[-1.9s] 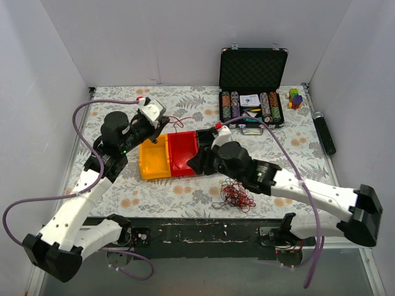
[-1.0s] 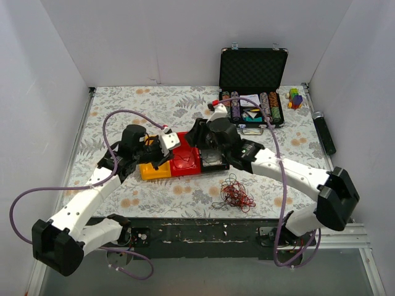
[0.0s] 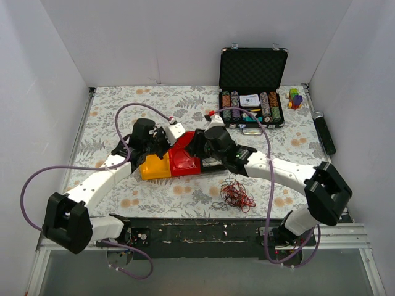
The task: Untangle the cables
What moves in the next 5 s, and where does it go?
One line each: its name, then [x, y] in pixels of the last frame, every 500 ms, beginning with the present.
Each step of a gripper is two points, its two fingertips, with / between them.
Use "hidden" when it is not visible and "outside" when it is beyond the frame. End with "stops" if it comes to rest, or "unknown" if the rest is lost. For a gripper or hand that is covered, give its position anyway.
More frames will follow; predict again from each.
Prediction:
tangled red cable bundle: [236, 195] [236, 195] [236, 195] [236, 195] [236, 195] [236, 195] [236, 195] [236, 195] [236, 195] [228, 196] [212, 196]
thin black cable: [229, 194] [229, 194] [229, 194] [229, 194] [229, 194] [229, 194] [229, 194] [229, 194] [229, 194] [220, 195] [204, 196]
robot's left gripper: [173, 145]/[174, 146] [179, 147]/[180, 148] [182, 146]/[183, 147] [182, 147]/[183, 149] [177, 130]/[183, 143] [203, 178]/[202, 195] [217, 187]/[220, 199] [220, 193]/[223, 199] [224, 190]/[225, 192] [220, 184]/[221, 185] [215, 178]/[215, 179]
robot's right gripper: [186, 147]/[193, 147] [202, 142]/[209, 143] [210, 148]/[216, 150] [212, 148]/[219, 150] [214, 149]/[221, 150] [226, 158]/[233, 160] [236, 163]/[243, 166] [238, 164]/[246, 166] [236, 165]/[244, 166] [226, 172]/[239, 171] [227, 170]/[239, 167]

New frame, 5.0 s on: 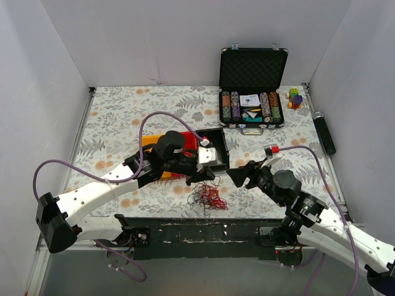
tangled red cable bundle: [210, 196] [213, 194] [220, 186] [218, 187] [221, 186] [224, 186] [225, 185] [222, 185] stops
thin black cable: [203, 196] [205, 194] [212, 187] [214, 182] [215, 161] [215, 140] [213, 130] [205, 139] [204, 163] [204, 192] [203, 200]
robot's left gripper: [215, 178]/[215, 179] [218, 164]/[218, 165] [223, 161]/[224, 162] [229, 150]/[229, 151] [235, 99]/[235, 101] [215, 48]/[217, 50] outside/[179, 2] [181, 48]/[183, 50] [207, 139]/[208, 141] [198, 183]/[198, 185] [213, 184]/[213, 188]
robot's right gripper: [227, 169]/[239, 167] [217, 179]/[226, 172] [209, 177]/[218, 172] [210, 189]/[217, 186] [212, 191]/[220, 188] [214, 193]/[224, 191] [219, 194]/[228, 193] [224, 194]/[234, 193] [230, 189]/[240, 189] [225, 184]/[235, 183] [219, 184]/[233, 182]

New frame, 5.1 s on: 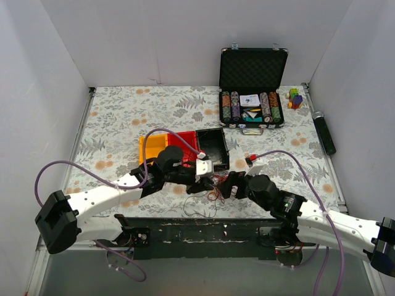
tangled red cable bundle: [221, 186] [221, 186] [221, 186] [221, 186] [221, 186] [221, 187] [221, 189] [221, 192] [221, 192] [218, 192] [214, 192]
robot's left gripper: [214, 184]/[214, 189] [219, 185]/[220, 194] [215, 176]/[218, 186] [217, 186]/[219, 200] [221, 185]/[224, 197] [226, 184]/[226, 184] [226, 179]/[226, 180] stops
robot's right gripper: [218, 184]/[234, 181] [216, 185]/[232, 181] [222, 184]/[230, 183] [223, 185]/[230, 183] [222, 185]/[229, 184] [222, 185]/[229, 183] [224, 185]/[235, 183] [234, 188]/[235, 188] [225, 187]/[238, 182] [219, 183]/[231, 177] [216, 178]/[225, 175]

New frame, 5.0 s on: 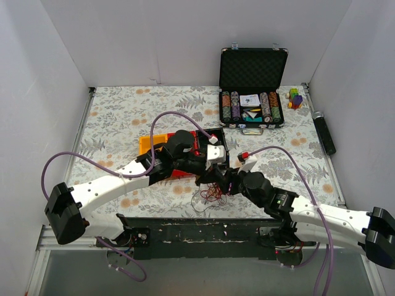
tangled red cable bundle: [214, 192] [229, 179] [232, 176] [229, 185] [228, 186] [228, 186] [228, 186] [228, 186] [226, 189] stops
thin black cable: [205, 196] [211, 186] [221, 178] [225, 192] [215, 198] stops
robot's left gripper: [225, 181]/[225, 182] [229, 170]/[229, 171] [227, 145]/[227, 146] [205, 99]/[206, 103] [212, 163]/[213, 183] [214, 174]/[222, 192] [214, 181]/[222, 190] [218, 185]/[218, 186] [220, 184]/[220, 185] [223, 184]/[223, 185] [225, 183]/[225, 184]
robot's right gripper: [216, 179]/[225, 176] [221, 186]/[229, 185] [228, 187]/[233, 187] [236, 196]/[241, 197] [237, 189]/[243, 189] [237, 189]/[246, 189] [238, 186]/[247, 186] [235, 181]/[246, 179] [225, 185]/[236, 179] [220, 182]/[227, 178] [219, 176]/[225, 173]

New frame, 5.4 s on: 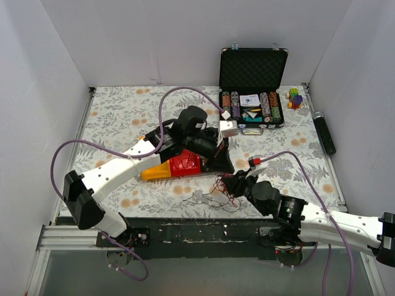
tangled red cable bundle: [226, 187] [237, 184] [235, 181] [238, 185] [236, 190] [234, 193] stops
thin black cable: [215, 199] [215, 187] [215, 180] [213, 174] [210, 184] [207, 193] stops
robot's left gripper: [234, 172]/[234, 173] [237, 140]/[237, 141] [232, 115]/[232, 117] [225, 70]/[226, 72] [190, 133]/[191, 135] [203, 186]/[202, 189] [213, 184]/[211, 189] [217, 178]/[214, 189] [216, 181]/[215, 183] [216, 181]/[216, 182] [219, 175]/[214, 188]
robot's right gripper: [223, 177]/[228, 176] [231, 185]/[238, 185] [231, 182]/[232, 182] [231, 188]/[240, 190] [237, 186]/[246, 186] [229, 187]/[239, 185] [222, 182]/[232, 179] [221, 183]/[228, 180] [223, 183]/[224, 183] [219, 188]/[230, 185] [224, 189]/[226, 188]

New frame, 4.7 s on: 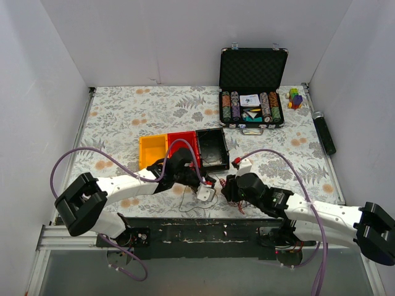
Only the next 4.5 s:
tangled red cable bundle: [234, 194] [234, 194] [234, 191] [231, 188] [235, 193] [241, 197] stops
thin black cable: [206, 195] [206, 195] [205, 196] [204, 194] [213, 187] [221, 184] [221, 184] [222, 184] [223, 186] [223, 188]
robot's left gripper: [216, 181]/[215, 183] [220, 174]/[215, 187] [218, 180]/[218, 181] [217, 173]/[217, 174] [206, 141]/[206, 143] [206, 168]/[205, 177] [231, 185]/[230, 192] [239, 185]/[239, 192] [238, 192]/[238, 193] [228, 196]/[228, 197]
robot's right gripper: [222, 190]/[228, 187] [224, 189]/[225, 189] [227, 191]/[228, 191] [231, 186]/[231, 186] [252, 202]/[252, 202] [245, 195]/[253, 197] [250, 185]/[257, 186] [251, 187]/[255, 188] [246, 193]/[254, 195] [252, 189]/[252, 189]

